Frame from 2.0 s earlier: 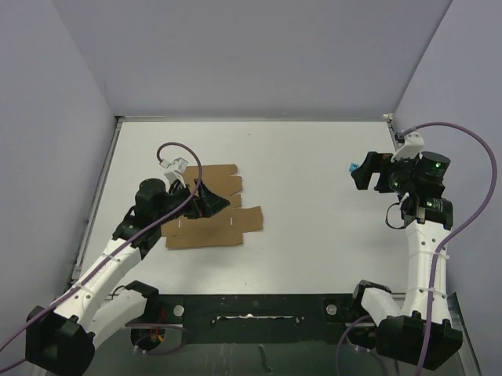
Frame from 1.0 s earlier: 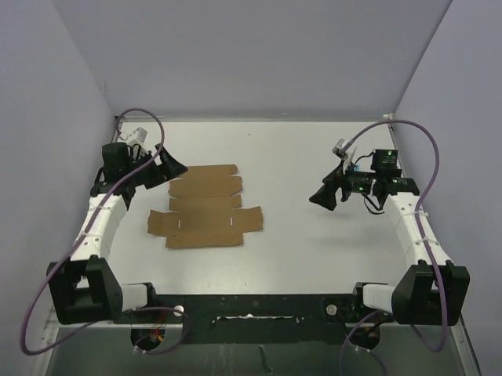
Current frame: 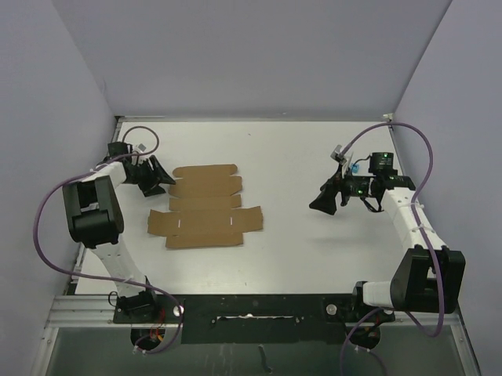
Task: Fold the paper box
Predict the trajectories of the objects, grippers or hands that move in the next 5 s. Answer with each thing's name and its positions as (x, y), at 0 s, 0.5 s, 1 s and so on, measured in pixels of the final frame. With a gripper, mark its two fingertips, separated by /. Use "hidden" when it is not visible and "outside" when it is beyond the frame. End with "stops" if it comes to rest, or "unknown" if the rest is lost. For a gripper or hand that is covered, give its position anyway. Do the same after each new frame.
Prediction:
flat brown cardboard box blank: (206, 208) (218, 209) (230, 210) (249, 211) (258, 201) (263, 202) (266, 202) (267, 199) (270, 200) (272, 201) (274, 200)
robot's left gripper: (165, 191)/(174, 183) (174, 191)/(177, 189) (195, 190)/(195, 189) (215, 189)/(216, 189) (226, 177)/(227, 177) (231, 180)/(232, 180) (233, 179)/(234, 179) (234, 178)/(235, 178) (238, 179)/(239, 180) (240, 181)/(241, 181) (237, 183)/(242, 185)
robot's right gripper: (309, 205)/(320, 189) (310, 205)/(319, 189) (307, 207)/(315, 193) (308, 207)/(316, 194) (315, 204)/(324, 193) (312, 204)/(320, 194) (311, 203)/(319, 198) (313, 201)/(322, 199) (305, 190)/(313, 187) (306, 175)/(307, 175) (316, 171)/(316, 170)

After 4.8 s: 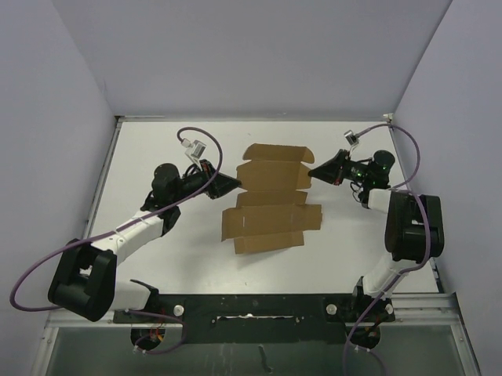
flat brown cardboard box blank: (272, 201) (279, 199) (283, 199) (283, 201) (280, 203) stops
robot's left gripper: (240, 181)/(241, 182) (217, 170)/(232, 177) (213, 154)/(225, 162) (217, 153)/(228, 167) (217, 160)/(229, 175) (219, 164)/(229, 179) (219, 165)/(229, 180) (217, 165)/(226, 179) stops
robot's right gripper: (309, 173)/(309, 172) (319, 170)/(320, 170) (319, 175)/(320, 175) (318, 176)/(319, 175) (315, 179)/(316, 178) stops

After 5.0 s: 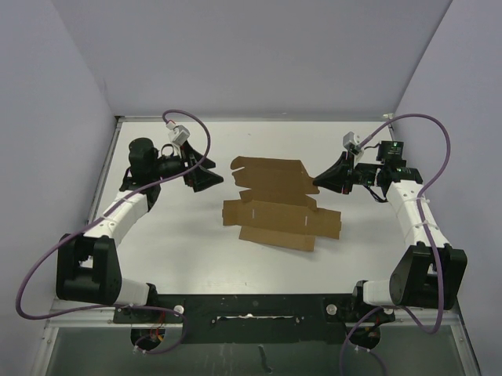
flat brown cardboard box blank: (278, 204) (278, 204) (278, 204) (276, 204) (274, 203) (272, 201) (267, 197) (262, 198) stops
robot's left gripper: (215, 164)/(223, 178) (215, 164)/(223, 178) (216, 164)/(223, 178) (223, 167)/(228, 178) (235, 171)/(238, 178) (238, 173)/(238, 174) (232, 170)/(232, 171) (231, 176)/(232, 176) stops
robot's right gripper: (313, 181)/(313, 180) (313, 181)/(313, 180) (313, 181)/(313, 180) (311, 182)/(311, 180) (310, 182)/(311, 180) (311, 181)/(311, 180) (317, 180)/(323, 167) (327, 177)/(335, 164) (327, 181)/(335, 169) (332, 182)/(342, 171) (336, 185)/(347, 177)

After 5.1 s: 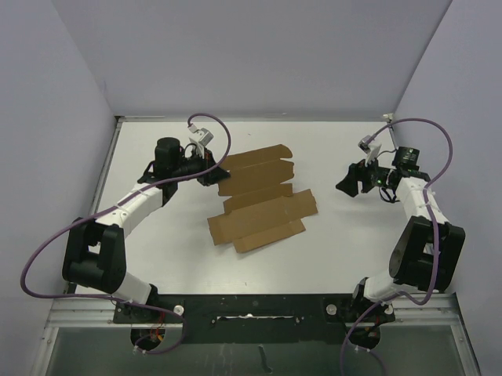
flat brown cardboard box blank: (260, 200) (260, 200) (258, 199) (257, 196) (258, 190) (261, 188) (265, 189) (266, 190) (266, 191) stops
robot's right gripper: (337, 186)/(349, 177) (344, 186)/(359, 178) (350, 179)/(367, 171) (347, 174)/(361, 170) (310, 187)/(319, 177) (311, 175)/(312, 174) (306, 174)/(306, 173) (296, 182)/(297, 178) (292, 187)/(295, 179) stops

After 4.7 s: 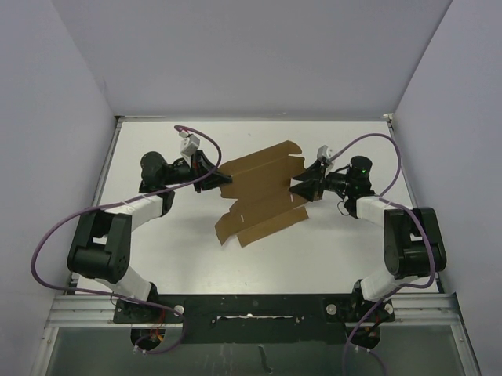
flat brown cardboard box blank: (265, 193) (264, 196) (264, 196) (263, 196) (263, 199) stops
robot's right gripper: (289, 188)/(292, 178) (288, 192)/(292, 177) (284, 190)/(286, 177) (281, 189)/(283, 181) (281, 190)/(283, 180) (280, 190)/(281, 182) (282, 190)/(282, 176) (284, 198)/(282, 184) (284, 201)/(281, 190) (282, 199)/(281, 194) (283, 197)/(282, 196)

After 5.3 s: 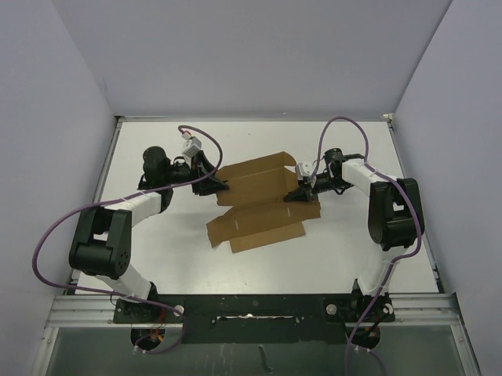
robot's right gripper: (283, 199)/(283, 197) (285, 201)/(284, 195) (316, 192)/(318, 179) (313, 201)/(314, 201) (306, 210)/(307, 209) (303, 217)/(303, 217) (292, 222)/(292, 221) (284, 230)/(284, 229) (283, 231)/(283, 230) (309, 203)/(321, 183) (312, 193)/(324, 178)

